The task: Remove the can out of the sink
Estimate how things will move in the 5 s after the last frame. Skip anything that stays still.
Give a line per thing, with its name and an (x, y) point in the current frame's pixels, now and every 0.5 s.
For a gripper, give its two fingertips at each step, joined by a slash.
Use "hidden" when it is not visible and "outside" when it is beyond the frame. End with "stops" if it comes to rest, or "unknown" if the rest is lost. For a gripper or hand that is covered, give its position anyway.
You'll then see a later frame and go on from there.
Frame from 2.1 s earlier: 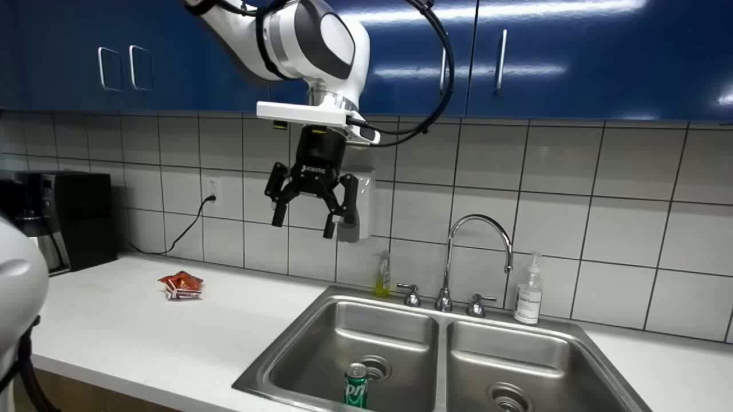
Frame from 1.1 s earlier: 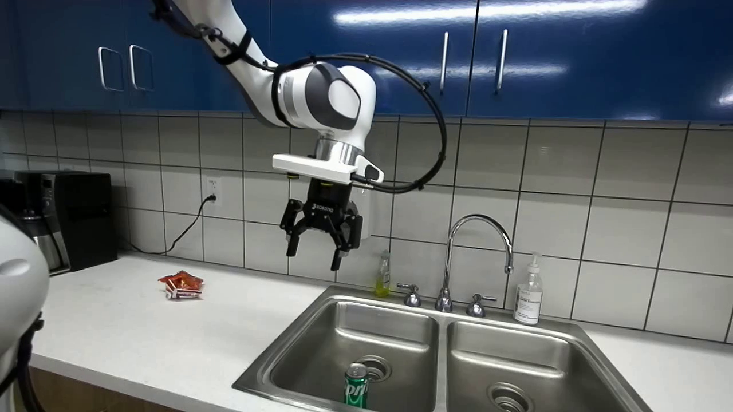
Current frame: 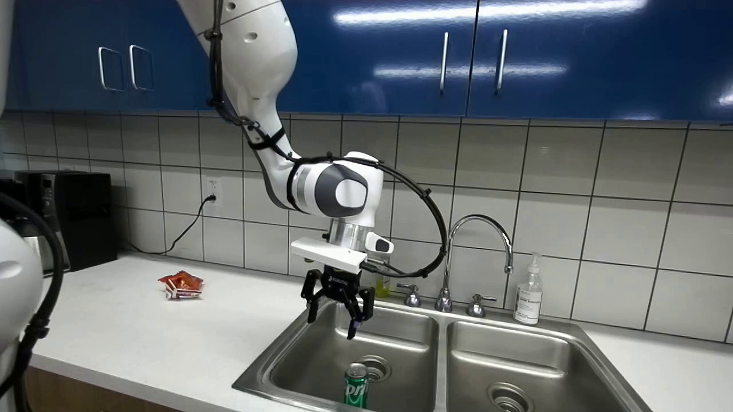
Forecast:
green Sprite can: (356, 387) (356, 387) (356, 387) (356, 387) (356, 387) (356, 387) (356, 387) (356, 387) (356, 387) (357, 379) (358, 370)
gripper: (351, 337)/(313, 323) (356, 357)/(319, 345) (361, 366)/(326, 356) (369, 377)/(334, 367) (370, 381)/(336, 372) (371, 385)/(337, 376) (372, 387)/(338, 378) (373, 388)/(340, 378) (368, 390)/(346, 384) (369, 390)/(346, 383) (371, 371)/(349, 365)

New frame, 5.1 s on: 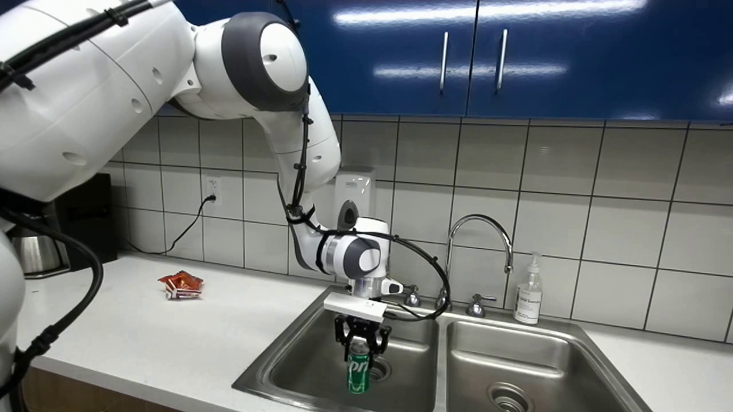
green Sprite can: (359, 368) (351, 344) (336, 327) (308, 319) (279, 315) (246, 317) (213, 318) (203, 321) (201, 325) (200, 329) (197, 330)
gripper: (371, 368)/(348, 362) (363, 344)/(340, 340) (348, 328)/(325, 324) (324, 317)/(300, 314) (293, 310)/(268, 308) (256, 312)/(229, 311) (225, 314)/(197, 313) (211, 319)/(183, 317) (211, 326)/(183, 324) (214, 324)/(187, 323) (222, 320)/(182, 318)

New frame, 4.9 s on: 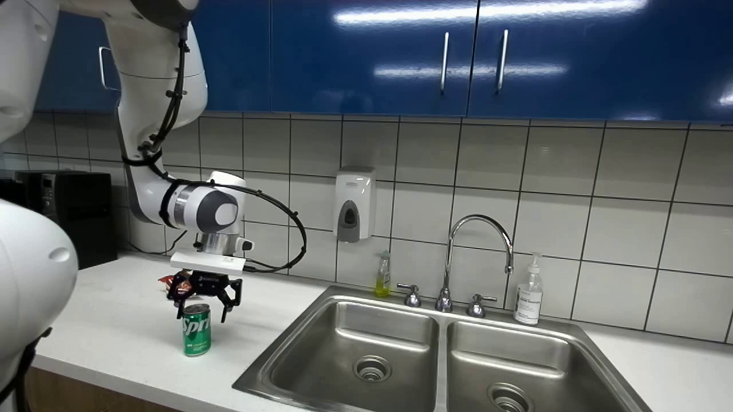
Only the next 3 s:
gripper: (222, 320)/(182, 318) (226, 314)/(186, 312) (232, 297)/(193, 295) (241, 287)/(201, 284) (258, 283)/(217, 279) (264, 293)/(219, 288) (265, 295)/(218, 288)

